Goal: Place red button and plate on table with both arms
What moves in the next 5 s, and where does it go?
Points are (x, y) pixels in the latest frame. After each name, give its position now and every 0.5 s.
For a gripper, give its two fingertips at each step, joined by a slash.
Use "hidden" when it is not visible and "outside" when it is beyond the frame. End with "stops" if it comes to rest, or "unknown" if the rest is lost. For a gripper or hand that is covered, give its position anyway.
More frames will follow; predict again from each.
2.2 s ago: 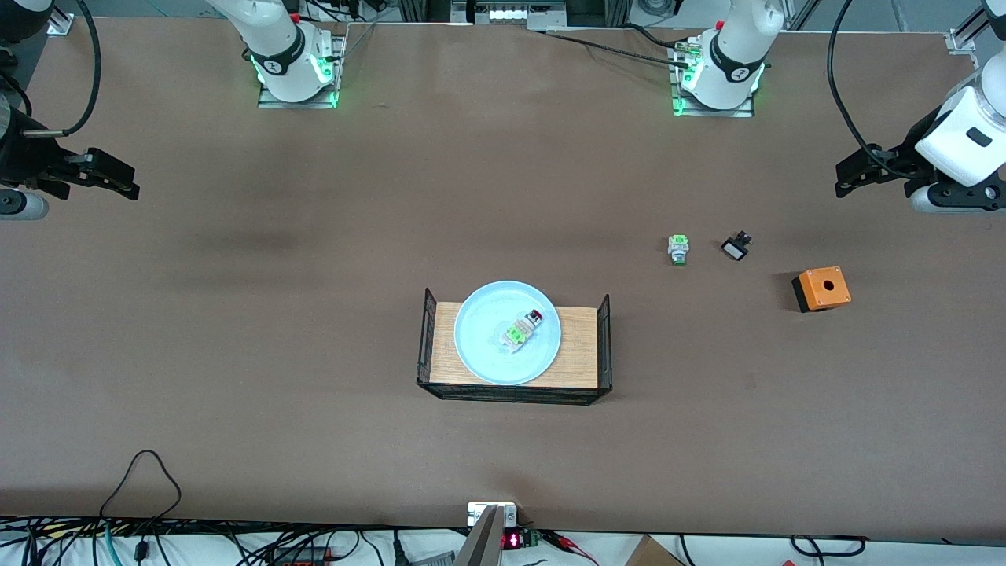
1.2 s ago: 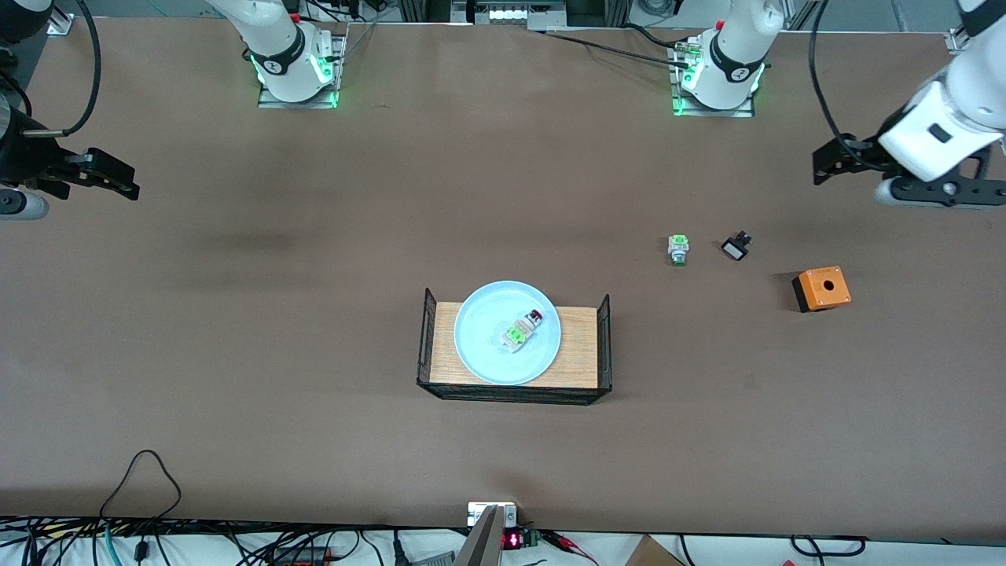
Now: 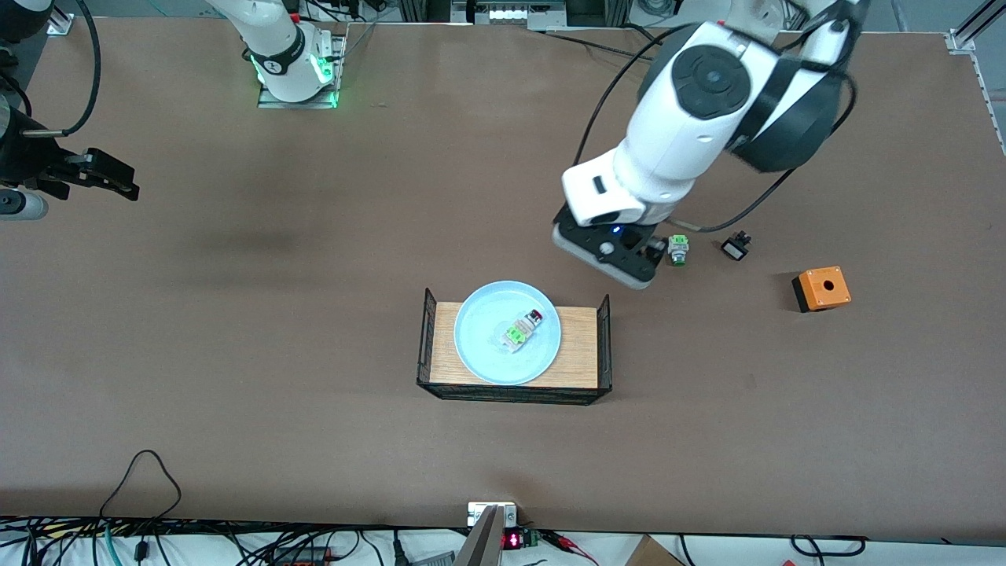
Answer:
red button with white-green body: (522, 330) (522, 330) (522, 330) (522, 330) (522, 330) (522, 332) (531, 312) (587, 291) (680, 282) (726, 291) (744, 308)
robot's left gripper: (568, 243)/(619, 272) (516, 292)/(562, 323) (495, 312)/(537, 341) (493, 315)/(531, 343) (499, 319)/(535, 346) (507, 330)/(524, 343) (506, 325)/(524, 339) (566, 271)/(588, 285) (675, 265)/(699, 275) (737, 285)/(759, 295) (757, 308)/(775, 320)
robot's right gripper: (70, 194)/(134, 195) (69, 194)/(134, 195) (69, 195)/(134, 196) (69, 195)/(133, 196) (69, 195)/(133, 196) (69, 195)/(133, 196) (69, 195)/(133, 197) (70, 198)/(134, 199) (106, 200)/(170, 196) (201, 195)/(258, 184) (287, 190)/(342, 184)

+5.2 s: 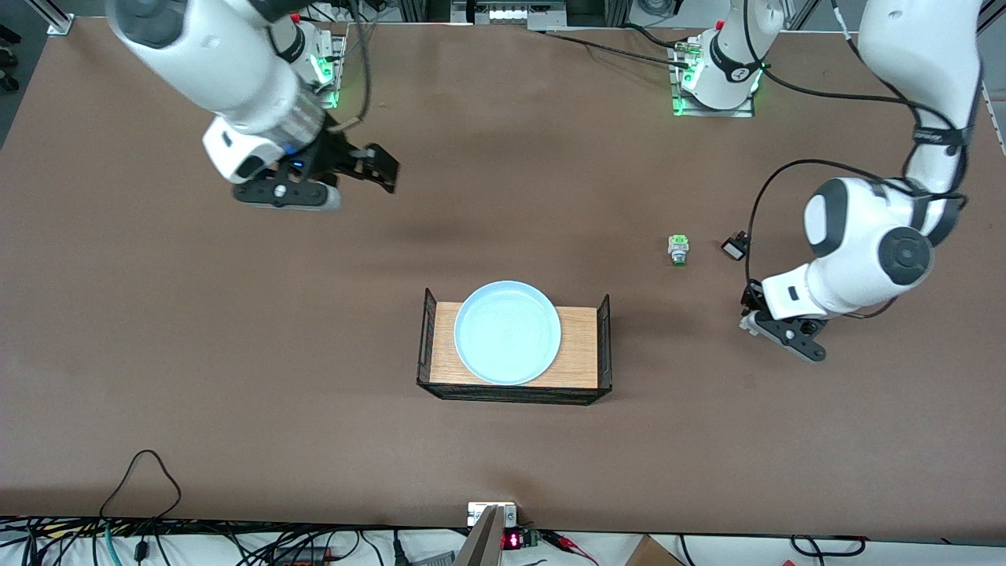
light blue plate: (508, 332) (508, 332) (508, 332) (508, 332) (508, 332) (508, 332) (511, 337) (514, 339) (520, 335) (499, 322) (412, 306)
robot's left gripper: (746, 313)/(764, 324) (727, 318)/(743, 328) (726, 319)/(746, 332) (724, 313)/(761, 336) (746, 282)/(785, 308) (779, 249)/(827, 268) (803, 226)/(859, 236) (833, 198)/(895, 196) (836, 182)/(898, 178) stops
robot's right gripper: (336, 186)/(389, 188) (415, 226)/(456, 252) (438, 258)/(467, 293) (458, 278)/(481, 314) (461, 286)/(482, 322) (469, 291)/(488, 320) (479, 302)/(484, 310) (486, 304)/(487, 305) (494, 298)/(495, 300) (474, 282)/(475, 283) (367, 272)/(368, 273)

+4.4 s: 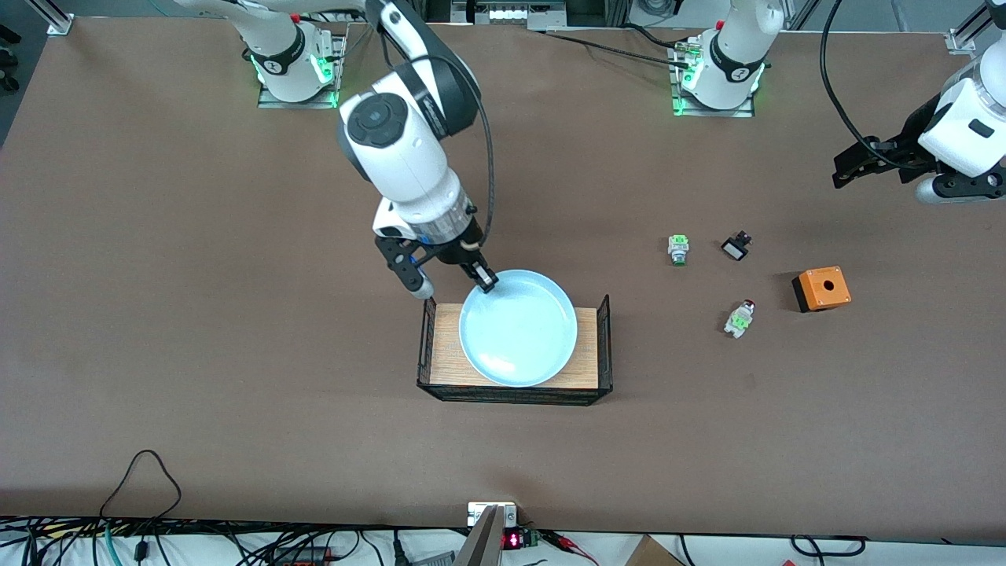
light blue plate: (519, 327) (442, 309) (327, 295) (271, 279) (257, 272) (262, 259) (266, 245) (272, 243) stops
robot's right gripper: (486, 288)/(487, 289) (399, 272)/(401, 273) (272, 269)/(273, 270) (221, 267)/(222, 267) (206, 268)/(207, 268) (215, 257)/(217, 257) (222, 246)/(223, 245) (218, 238)/(236, 236) (189, 232)/(229, 228) (150, 227)/(196, 226) (112, 220)/(170, 221)

